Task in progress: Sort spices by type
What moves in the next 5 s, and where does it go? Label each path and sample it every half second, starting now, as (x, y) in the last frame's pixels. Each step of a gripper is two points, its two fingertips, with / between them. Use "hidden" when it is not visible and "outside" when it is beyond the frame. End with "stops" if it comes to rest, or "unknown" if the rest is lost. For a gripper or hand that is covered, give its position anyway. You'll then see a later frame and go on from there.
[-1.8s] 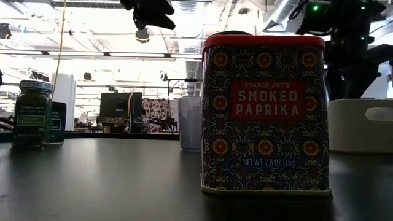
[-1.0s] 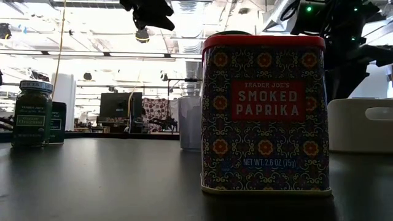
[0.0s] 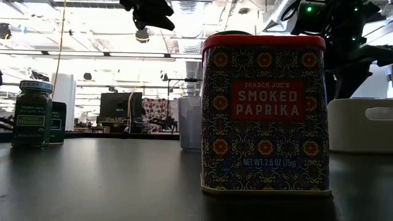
robot's left gripper: (170, 26)/(168, 15) (169, 27)/(167, 17) (168, 29)/(165, 18) (168, 29)/(165, 19) (168, 29)/(165, 19) (167, 30)/(165, 19) (167, 30)/(165, 19) (161, 36)/(158, 27) (157, 40)/(152, 30) stops
robot's right gripper: (321, 122)/(310, 122) (325, 118)/(312, 118) (330, 97)/(323, 101) (352, 73)/(339, 81) (385, 71)/(361, 78) (361, 61)/(331, 72) (376, 67)/(336, 79) outside/(392, 92) outside outside outside

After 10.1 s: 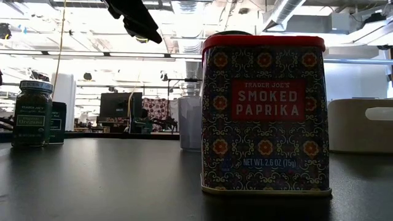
dark green spice tin: hidden hidden hidden hidden hidden (348, 67) (360, 106) (360, 118) (357, 123) (355, 124) (354, 124)
robot's left gripper: (157, 39)/(152, 30) (158, 39)/(152, 30) (158, 39)/(152, 30) (158, 39)/(152, 30) (166, 30)/(161, 21) (166, 32)/(163, 24) stops
robot's right gripper: outside outside outside outside (379, 50)/(391, 58) (341, 71)/(335, 76) (353, 111)/(341, 112) (349, 129)/(337, 129) (343, 130)/(332, 129) stops

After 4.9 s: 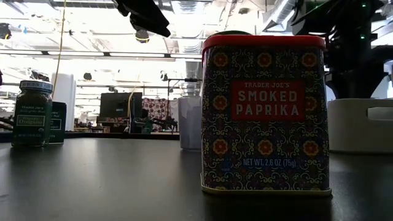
robot's left gripper: (166, 33)/(164, 26) (166, 33)/(164, 26) (166, 33)/(164, 26) (166, 33)/(164, 26) (166, 33)/(164, 25) (167, 33)/(165, 24) (163, 39)/(167, 30) (159, 41)/(167, 34) (134, 34)/(138, 23) (79, 44)/(82, 37) (61, 47)/(49, 40)
robot's right gripper: (339, 130)/(330, 130) (342, 130)/(329, 130) (344, 130)/(330, 130) (350, 115)/(332, 116) (327, 52)/(320, 63) (298, 30)/(302, 46) (276, 57)/(284, 70) (285, 67)/(296, 80) (295, 73)/(306, 85) (296, 83)/(306, 93) (296, 84)/(306, 93)

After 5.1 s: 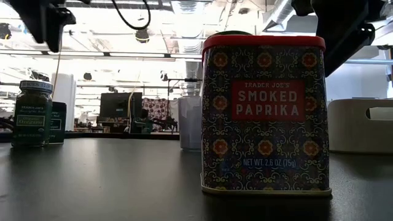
robot's left gripper: (54, 47)/(40, 39) (42, 62)/(26, 53) (44, 74)/(33, 67) (43, 83)/(34, 78) (45, 76)/(36, 69) (51, 68)/(44, 58) (61, 71)/(52, 60) (49, 80)/(43, 71) (37, 90)/(28, 81) (39, 90)/(27, 83) (41, 95)/(31, 93)
robot's right gripper: (296, 84)/(306, 93) (292, 82)/(303, 92) (291, 82)/(302, 92) (289, 80)/(301, 91) (288, 79)/(300, 91) (288, 79)/(300, 91) (289, 80)/(300, 91) (289, 80)/(300, 91) (288, 79)/(300, 91) (281, 80)/(294, 91) (283, 82)/(295, 92)

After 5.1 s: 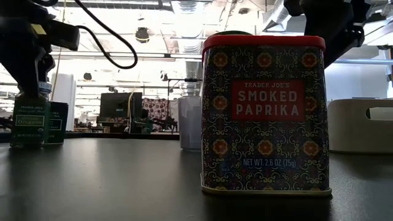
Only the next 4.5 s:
green-labelled oregano jar: (31, 114) (27, 104) (76, 57) (149, 53) hidden hidden hidden hidden hidden hidden
robot's left gripper: (41, 95)/(32, 93) (38, 84)/(31, 81) (79, 44)/(77, 35) (151, 36)/(153, 30) (202, 57)/(202, 55) (201, 95)/(200, 96) (198, 106)/(197, 106) (199, 110)/(199, 111) (195, 111)/(195, 111) (197, 110)/(196, 111)
robot's right gripper: (284, 82)/(295, 92) (293, 88)/(300, 92) (325, 91)/(332, 93) (342, 101)/(349, 111) (324, 72)/(334, 88) (315, 52)/(324, 71) (311, 59)/(322, 75) stops

